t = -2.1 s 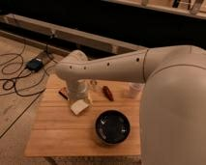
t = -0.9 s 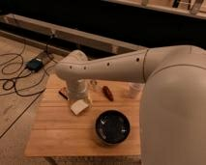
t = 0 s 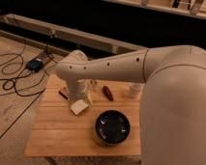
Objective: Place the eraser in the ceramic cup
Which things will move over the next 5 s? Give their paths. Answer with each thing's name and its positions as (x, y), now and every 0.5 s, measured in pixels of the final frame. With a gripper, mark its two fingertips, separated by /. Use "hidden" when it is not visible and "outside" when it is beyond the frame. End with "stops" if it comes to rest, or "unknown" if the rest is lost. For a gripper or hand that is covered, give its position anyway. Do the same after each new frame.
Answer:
black eraser with orange label: (68, 95) (68, 95) (68, 95) (68, 95) (68, 95) (68, 95) (68, 95) (68, 95) (68, 94) (68, 93) (65, 88)
robot's right gripper: (71, 109)/(92, 106) (71, 108)/(91, 106) (65, 104)/(83, 99) (62, 100)/(78, 93) (61, 97)/(75, 90) (58, 98)/(72, 89) (59, 97)/(71, 89) (59, 97)/(72, 89) (63, 95)/(69, 91) (65, 91)/(66, 91) (61, 85)/(62, 85)

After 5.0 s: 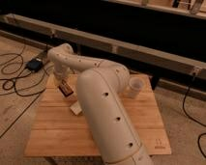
black eraser with orange label: (65, 88) (62, 82) (71, 75) (83, 72) (92, 71) (100, 73) (107, 76) (113, 77) (112, 77) (112, 77) (114, 76)
robot's right gripper: (61, 85)/(62, 85) (59, 78)/(60, 78) (68, 71)/(69, 70) (83, 67)/(84, 66) (92, 66)/(93, 66) (101, 67)/(102, 67) (109, 69)/(110, 69) (115, 71)/(116, 71) stops

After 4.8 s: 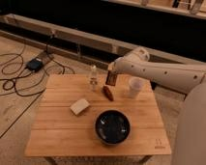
black eraser with orange label: (112, 77) (117, 75) (122, 72) (128, 70) (133, 70) (136, 72) (137, 74) stops
robot's right gripper: (114, 71)/(115, 71) (115, 69)/(116, 69) (122, 64)/(124, 64) (130, 63)/(132, 63) (137, 64)/(138, 64) (140, 65)/(141, 65) (140, 68)/(142, 68) (138, 68)/(146, 70) stops

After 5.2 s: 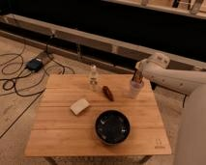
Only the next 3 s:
robot's right gripper: (138, 68)/(146, 70) (138, 68)/(146, 70) (138, 68)/(146, 70) (140, 68)/(144, 69) (136, 67)/(148, 70) (133, 66)/(152, 71) (133, 66)/(152, 71)

